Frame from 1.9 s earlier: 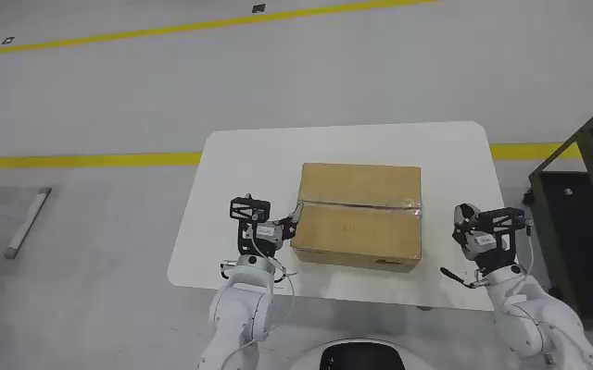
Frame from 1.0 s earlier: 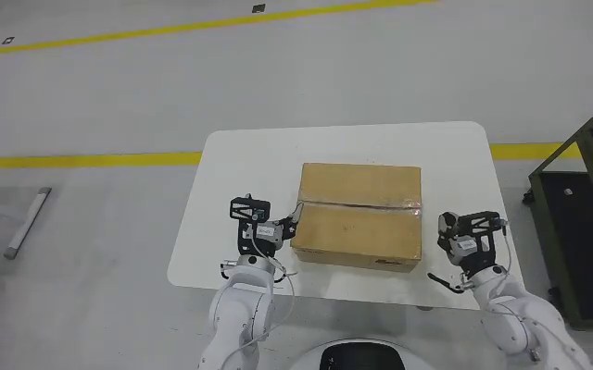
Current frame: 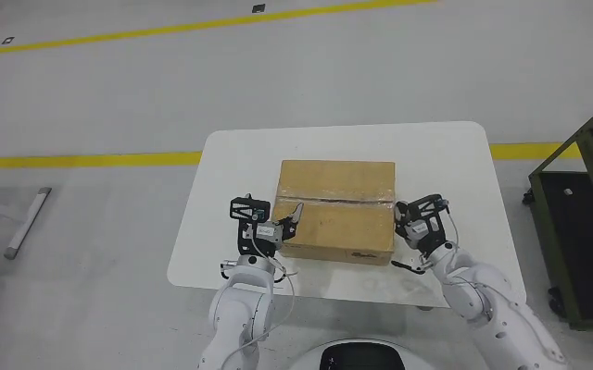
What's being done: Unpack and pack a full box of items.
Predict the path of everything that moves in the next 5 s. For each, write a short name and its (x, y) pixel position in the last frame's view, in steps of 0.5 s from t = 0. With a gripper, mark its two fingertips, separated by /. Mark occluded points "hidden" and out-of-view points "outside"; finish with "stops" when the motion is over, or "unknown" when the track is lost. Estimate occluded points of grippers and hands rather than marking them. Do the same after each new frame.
clear tape strip: (335, 201) (335, 201) (335, 201) (335, 201) (335, 201) (335, 201) (335, 201) (335, 201) (333, 200) (298, 190) (261, 178)
robot's left gripper: (247, 198)/(306, 207) (244, 183)/(306, 194) (312, 173)/(369, 213) (318, 178)/(375, 219) (368, 185)/(410, 238) (360, 181)/(389, 225) (359, 182)/(379, 218) (362, 182)/(372, 203) (364, 192)/(364, 193) (326, 164)/(326, 165) (239, 149)/(240, 150)
robot's right gripper: (391, 206)/(392, 206) (407, 203)/(408, 203) (429, 205)/(430, 205) (436, 208)/(437, 208) (454, 212)/(454, 212) (465, 217)/(466, 217) (460, 215)/(461, 215) (458, 214)/(459, 213) (453, 212)/(454, 212) (447, 206)/(447, 206) (436, 204)/(437, 204)

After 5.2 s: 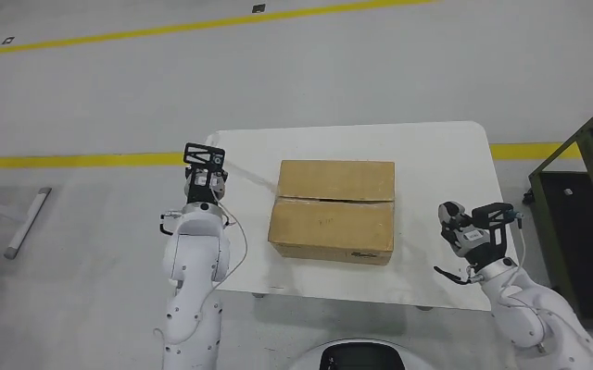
cardboard box: (333, 211) (333, 211) (333, 211) (333, 211) (333, 211) (333, 211) (333, 211) (333, 211) (335, 217) (339, 227) (341, 225)
clear tape strip: (246, 174) (217, 174) (198, 183) (232, 204) (237, 205) (242, 207) (246, 208) (246, 208) (249, 209) (252, 213) (253, 215)
robot's left gripper: (210, 151)/(211, 152) (183, 160)/(191, 160) (127, 172)/(186, 170) (138, 169)/(203, 170) (302, 168)/(356, 206) (333, 172)/(364, 221) (325, 163)/(347, 210) (326, 157)/(342, 195) (341, 183)/(341, 184) (350, 191)/(350, 192) (340, 125)/(355, 170)
robot's right gripper: (438, 205)/(438, 205) (439, 206)/(439, 206) (437, 207)/(438, 207) (438, 207)/(438, 207) (451, 208)/(452, 207) (462, 212)/(462, 211) (463, 213)/(464, 213) (459, 213)/(460, 213) (458, 214)/(458, 214) (459, 214)/(460, 214) (463, 215)/(463, 215)

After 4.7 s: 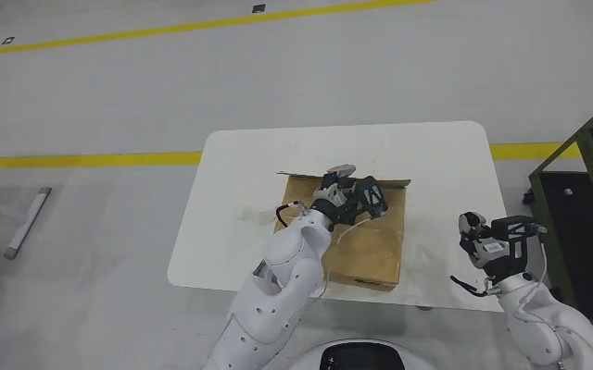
cardboard box: (340, 230) (342, 222) stops
robot's left gripper: (345, 164)/(353, 182) (343, 113)/(355, 163) (350, 112)/(349, 160) (349, 119)/(347, 165) (347, 115)/(353, 163) (322, 141)/(356, 190) (289, 162)/(331, 210) (283, 163)/(328, 208) (272, 163)/(320, 205) (252, 160)/(304, 198) (252, 159)/(303, 196)
robot's right gripper: (458, 215)/(459, 214) (466, 216)/(467, 216) (465, 216)/(466, 216) (461, 215)/(461, 215) (463, 215)/(463, 215) (438, 225)/(448, 218) (423, 254)/(435, 229) (423, 231)/(427, 216) (401, 225)/(404, 217) (384, 233)/(393, 223) (378, 251)/(389, 239)

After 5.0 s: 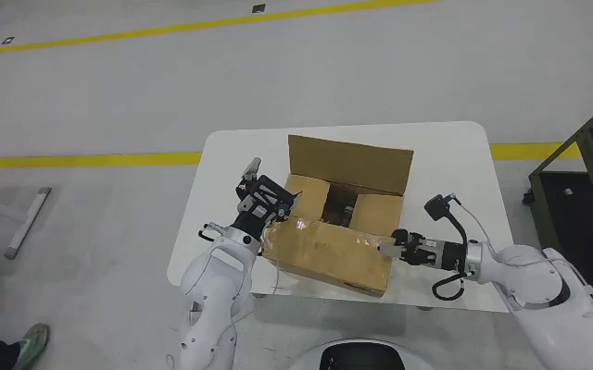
cardboard box: (338, 219) (337, 220) (336, 213) (337, 207) (341, 202) (340, 204) (340, 206) (341, 208) (342, 211) stops
clear plastic bottle: (341, 237) (340, 237) (342, 232) (344, 227) (347, 222) (347, 223) stops
robot's left gripper: (252, 159)/(303, 196) (254, 157)/(305, 196) (249, 159)/(301, 196) (245, 154)/(298, 191) (257, 144)/(312, 186) (260, 143)/(315, 185) (270, 149)/(322, 194) (267, 149)/(319, 193) (266, 148)/(319, 192) (279, 145)/(331, 192) (305, 148)/(353, 198)
robot's right gripper: (378, 251)/(389, 239) (370, 261)/(387, 242) (369, 243)/(369, 243) (389, 214)/(389, 214) (401, 220)/(402, 219) (400, 222)/(400, 221) (396, 260)/(403, 235) (396, 283)/(400, 258) (397, 298)/(400, 261) (427, 301)/(435, 229) (462, 228)/(500, 187)

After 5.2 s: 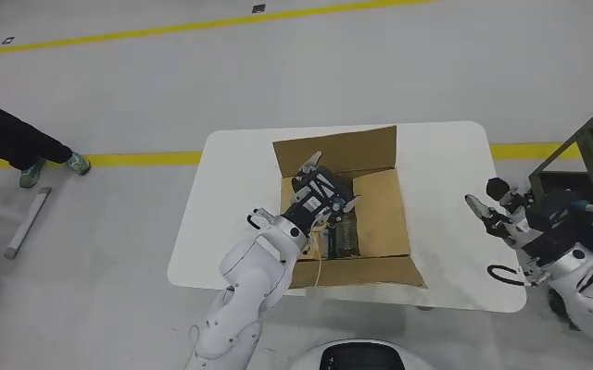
robot's left gripper: (312, 152)/(360, 201) (308, 152)/(358, 197) (308, 152)/(358, 197) (308, 152)/(358, 197) (314, 180)/(356, 223) (307, 193)/(341, 234) (300, 195)/(327, 233) (310, 202)/(311, 203) (299, 196)/(301, 197) (242, 175)/(286, 207) (207, 181)/(255, 209)
robot's right gripper: (461, 200)/(491, 179) (457, 187)/(457, 187) (449, 176)/(450, 176) (409, 182)/(410, 182) (419, 175)/(419, 175) (417, 185)/(417, 185) (418, 188)/(418, 187) (417, 190)/(417, 190) (413, 189)/(413, 188) (402, 194)/(402, 194) (398, 198)/(398, 198)

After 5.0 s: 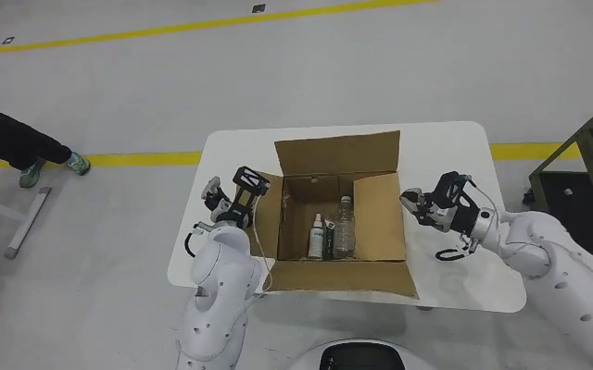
robot's left gripper: (207, 181)/(255, 209) (209, 176)/(258, 204) (228, 156)/(282, 190) (301, 166)/(352, 208) (331, 189)/(384, 222) (340, 212)/(386, 218) (340, 219)/(380, 215) (350, 228)/(389, 225) (368, 218)/(402, 215) (394, 211)/(438, 224) (420, 210)/(472, 240)
robot's right gripper: (398, 198)/(398, 198) (415, 180)/(416, 179) (411, 206)/(411, 206) (402, 223)/(402, 223) (418, 213)/(418, 212) (417, 212)/(418, 212) (413, 217)/(413, 217) (406, 221)/(406, 220) (402, 219)/(403, 217) (427, 204)/(454, 176) (466, 175)/(485, 159)

